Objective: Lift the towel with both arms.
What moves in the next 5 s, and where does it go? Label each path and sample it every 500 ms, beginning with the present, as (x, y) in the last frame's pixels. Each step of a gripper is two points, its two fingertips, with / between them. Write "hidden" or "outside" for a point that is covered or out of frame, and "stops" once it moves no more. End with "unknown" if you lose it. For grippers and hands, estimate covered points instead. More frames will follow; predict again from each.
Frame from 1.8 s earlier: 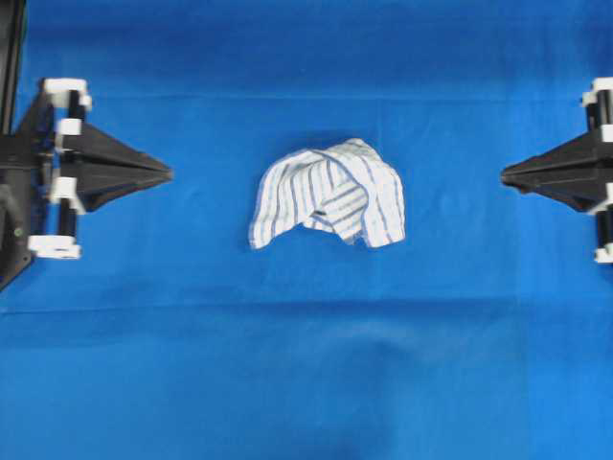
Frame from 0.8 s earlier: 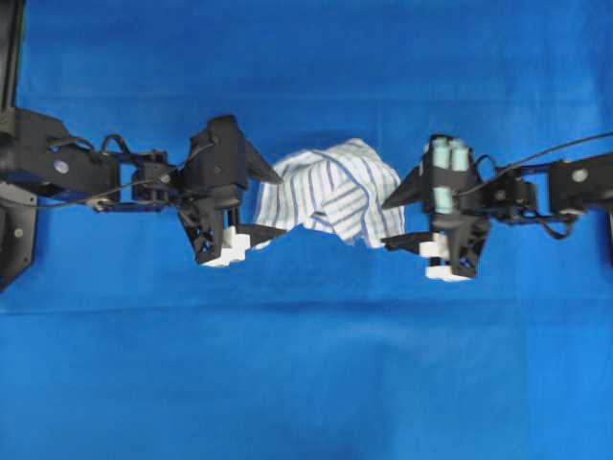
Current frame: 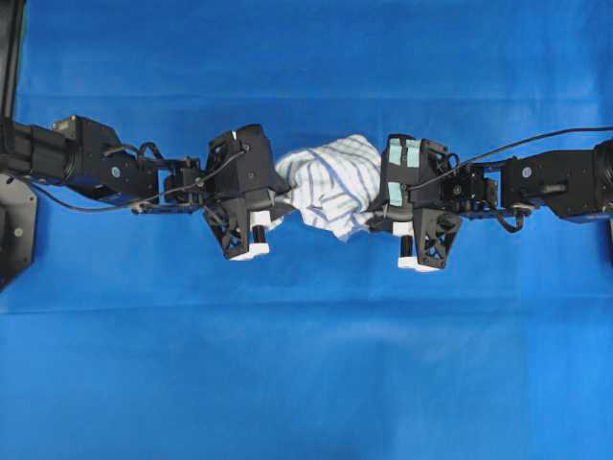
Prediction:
white towel with blue stripes: (329, 188) (328, 184) (315, 145) (303, 105) (290, 66) (309, 176) (309, 199) (309, 199) (309, 199) (309, 197) (303, 183)
robot's left gripper: (298, 200)/(300, 217) (294, 202)/(294, 208) (282, 171)/(283, 179) (263, 117)/(263, 126) (260, 89)/(260, 102) (261, 45)/(262, 148) (279, 128)/(276, 213) (298, 208)/(290, 278) (310, 241)/(300, 305) (298, 249)/(294, 282) (285, 256)/(284, 264)
robot's right gripper: (365, 230)/(368, 200) (365, 217)/(367, 193) (361, 174)/(364, 144) (363, 107)/(368, 69) (366, 80)/(371, 38) (363, 106)/(374, 11) (365, 156)/(372, 77) (357, 206)/(363, 144) (350, 229)/(354, 174) (344, 222)/(347, 180) (345, 201)/(346, 183)

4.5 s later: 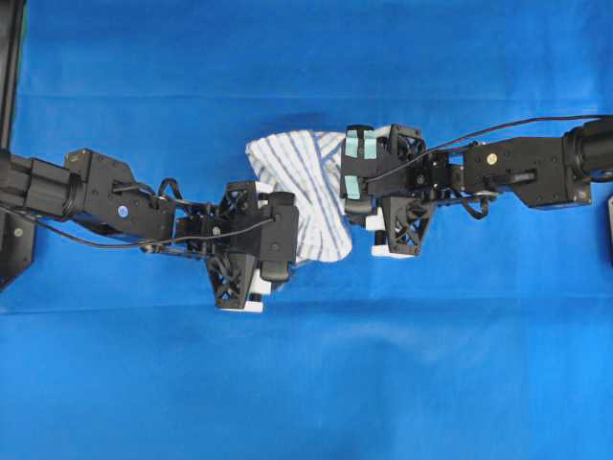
white towel with blue stripes: (309, 197) (303, 183) (296, 169) (294, 140) (299, 90) (306, 86) (315, 133) (325, 179) stops
robot's left gripper: (299, 249)/(294, 283) (285, 256)/(284, 264) (273, 211)/(272, 221) (243, 112)/(243, 124) (232, 54)/(232, 68) (245, 46)/(245, 61) outside/(238, 115) (264, 102)/(261, 190) (273, 152)/(271, 223) (278, 180)/(278, 241) (290, 185)/(290, 239)
robot's right gripper: (344, 222)/(347, 180) (345, 201)/(346, 183) (344, 160)/(346, 140) (369, 87)/(374, 60) (394, 17)/outside (404, 24)/outside (399, 62)/outside (384, 137)/(398, 59) (377, 197)/(388, 135) (356, 228)/(363, 173) (342, 236)/(348, 184)

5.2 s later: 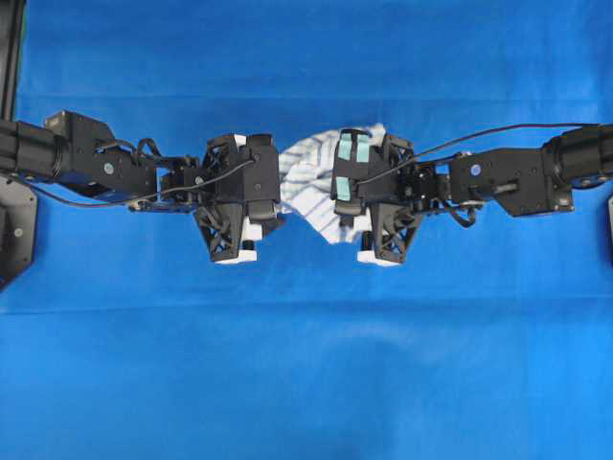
white towel with blue stripes: (321, 180) (322, 177) (320, 149) (321, 89) (324, 58) (319, 75) (299, 158) (297, 172) stops
robot's left gripper: (289, 198)/(289, 226) (281, 209)/(281, 214) (271, 171)/(270, 178) (253, 114)/(253, 123) (245, 81)/(245, 90) (250, 67)/(249, 110) (248, 47)/(245, 149) (259, 130)/(256, 210) (265, 192)/(259, 259) (276, 210)/(272, 269) (284, 218)/(284, 239)
robot's right gripper: (338, 225)/(342, 196) (345, 214)/(348, 192) (362, 160)/(367, 133) (390, 75)/(398, 40) (405, 30)/outside (405, 45)/(413, 4) (392, 81)/outside (371, 150)/(385, 73) (351, 203)/(361, 141) (338, 231)/(346, 178) (336, 214)/(340, 192)

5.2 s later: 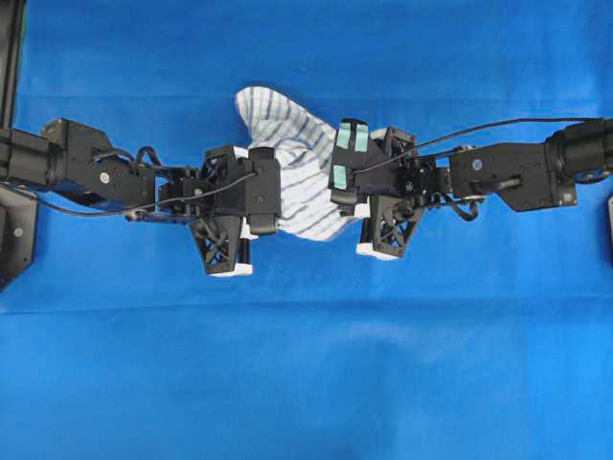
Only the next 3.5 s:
white towel with blue stripes: (295, 171) (297, 167) (310, 165) (299, 87) (305, 76) (306, 77) (290, 200) (290, 201)
robot's left gripper: (286, 222)/(286, 228) (283, 219)/(283, 225) (266, 164)/(266, 172) (239, 84)/(239, 94) (235, 38)/(235, 50) (234, 41)/(234, 54) outside/(235, 114) (249, 57)/(249, 154)
robot's right gripper: (337, 211)/(340, 194) (338, 205)/(341, 187) (347, 131)/(352, 108) (364, 39)/(371, 7) outside (384, 21)/outside (379, 40)/outside (362, 98)/(378, 8)

